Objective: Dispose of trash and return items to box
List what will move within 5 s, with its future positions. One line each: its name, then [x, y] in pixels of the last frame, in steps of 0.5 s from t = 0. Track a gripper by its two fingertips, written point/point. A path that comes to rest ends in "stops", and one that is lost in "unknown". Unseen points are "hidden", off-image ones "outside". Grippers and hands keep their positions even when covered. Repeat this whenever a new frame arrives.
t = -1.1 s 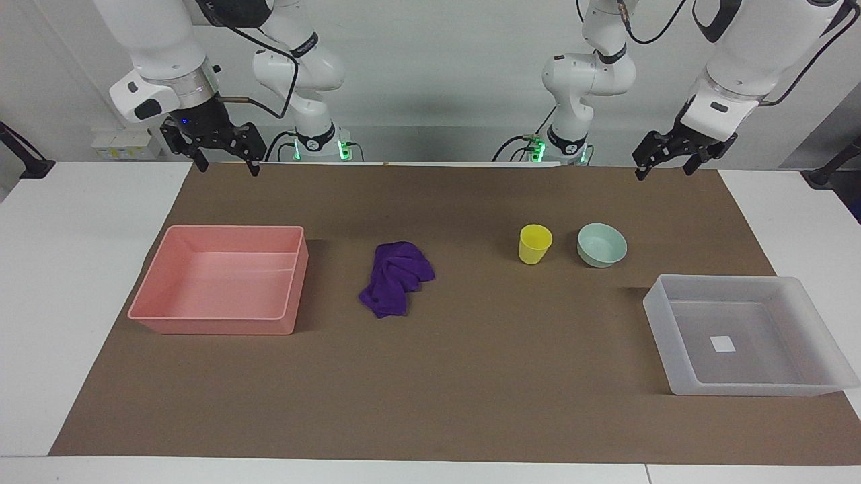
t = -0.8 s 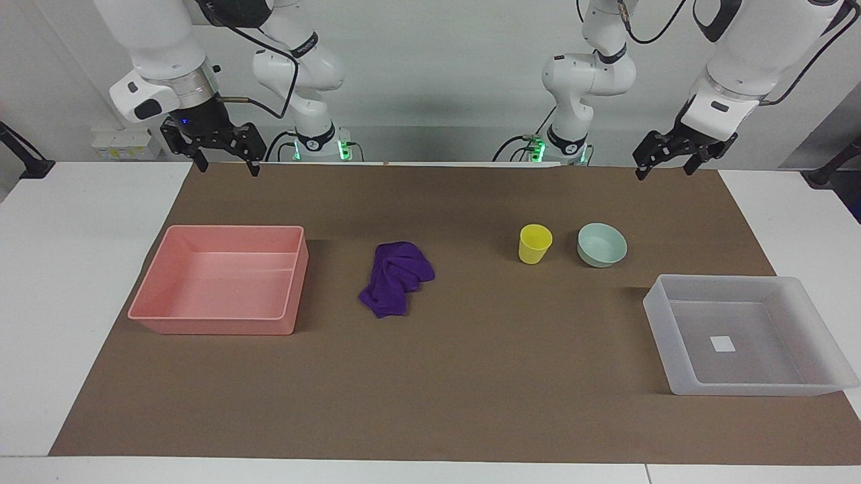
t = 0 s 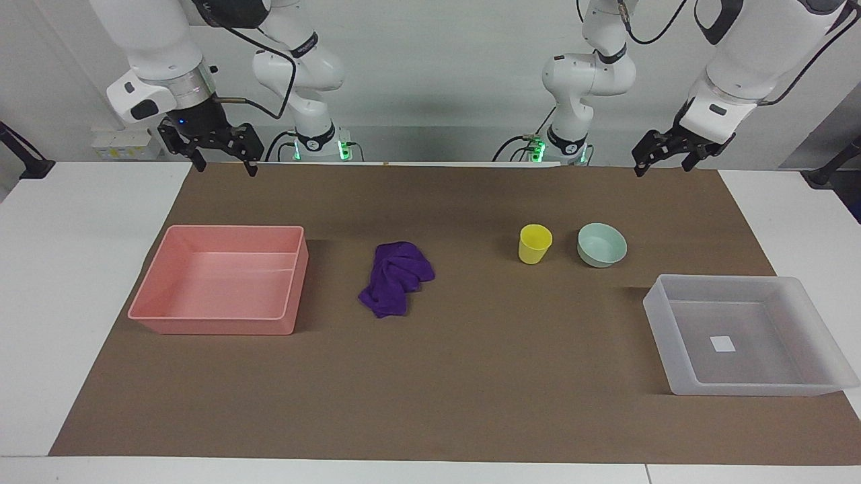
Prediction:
purple cloth: [396, 277] [396, 277] [396, 277] [396, 277] [396, 277] [396, 277] [396, 277] [396, 280] [398, 288] [377, 284] [318, 266]
pale green bowl: [601, 245] [601, 245] [601, 245] [601, 245] [602, 242] [626, 243] [696, 259] [727, 304] [715, 332] stops
robot's left gripper: [641, 173]/[685, 168] [639, 190]/[678, 182] [618, 233]/[651, 226] [601, 246]/[632, 243] [610, 248]/[617, 248] [628, 234]/[629, 234] [715, 243]/[716, 243] [752, 312]/[753, 311] [730, 332]/[732, 331] [743, 333]/[768, 329] [711, 271]/[751, 269]
robot's right gripper: [204, 168]/[252, 172] [205, 168]/[252, 172] [206, 172]/[254, 176] [239, 210]/[286, 211] [300, 256]/[343, 251] [350, 278]/[389, 269] [372, 278]/[407, 268] [380, 281]/[413, 270] [392, 282]/[402, 278] [374, 269]/[377, 269] [315, 249]/[319, 249]

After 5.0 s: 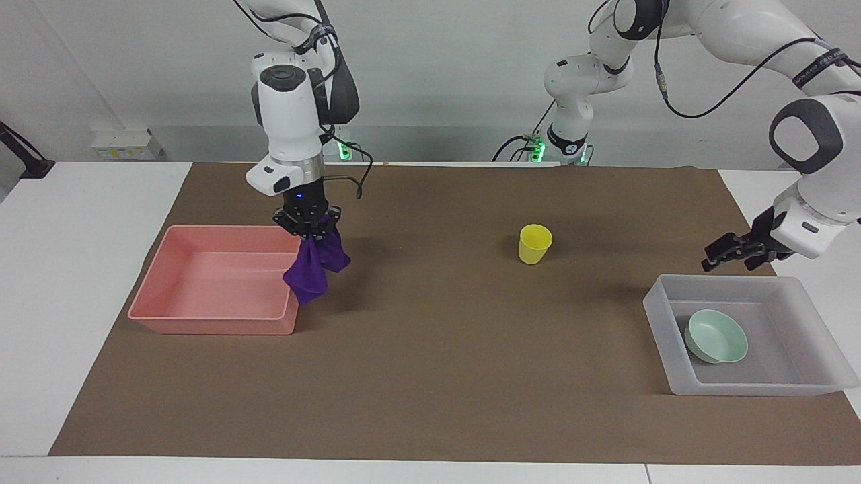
purple cloth: [315, 265] [265, 254] [252, 254] [257, 265] [262, 278] stops
yellow cup: [535, 243] [535, 243] [535, 243] [539, 243] [573, 246] [697, 268] [739, 322] [717, 323] stops
robot's left gripper: [707, 268]/[747, 267] [583, 248]/[618, 249] [534, 236]/[566, 239] [541, 248]/[547, 248] [574, 247]/[575, 247] [713, 264]/[714, 263] [753, 321]/[754, 320] [728, 321]/[728, 321] [716, 317]/[734, 312] [718, 274]/[757, 270] [680, 202]/[727, 201]
robot's right gripper: [312, 248]/[315, 248] [251, 243]/[255, 243] [241, 244]/[244, 245] [232, 239]/[257, 244] [210, 216]/[253, 224] [203, 177]/[249, 185] [208, 168]/[254, 176] [215, 172]/[261, 179] [224, 173]/[270, 177] stops

